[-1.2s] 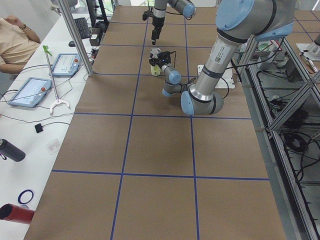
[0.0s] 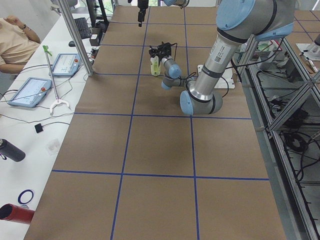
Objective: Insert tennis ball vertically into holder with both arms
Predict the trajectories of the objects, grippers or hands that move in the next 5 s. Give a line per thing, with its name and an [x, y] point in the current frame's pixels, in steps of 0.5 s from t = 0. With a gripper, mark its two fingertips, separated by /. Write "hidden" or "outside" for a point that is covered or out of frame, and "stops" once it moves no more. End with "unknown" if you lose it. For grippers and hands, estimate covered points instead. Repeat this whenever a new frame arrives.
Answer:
robot's left gripper: [150, 45]/[161, 42] [143, 48]/[154, 45] [124, 64]/[135, 59] [106, 80]/[118, 75] [94, 105]/[106, 100] [89, 131]/[102, 127] [75, 154]/[92, 148] [72, 177]/[89, 166] [94, 178]/[103, 161] [110, 183]/[116, 165] [123, 178]/[129, 161]
robot's right gripper: [140, 25]/[142, 20] [135, 17]/[136, 12] [138, 11]/[138, 6] [146, 6]/[145, 1] [149, 7]/[148, 2] [150, 7]/[149, 2] [151, 7]/[150, 3] [151, 8]/[150, 3] [152, 9]/[151, 5] [153, 10]/[153, 5] [155, 8]/[155, 4]

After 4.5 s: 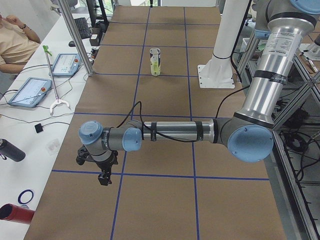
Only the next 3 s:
robot's left gripper: [110, 182]/[116, 165] [124, 178]/[130, 161] [131, 179]/[137, 161] [130, 177]/[136, 161] [130, 178]/[137, 162] [131, 179]/[137, 162] [136, 184]/[142, 166]
robot's right gripper: [153, 9]/[153, 5] [156, 8]/[156, 4] [159, 8]/[159, 3] stops

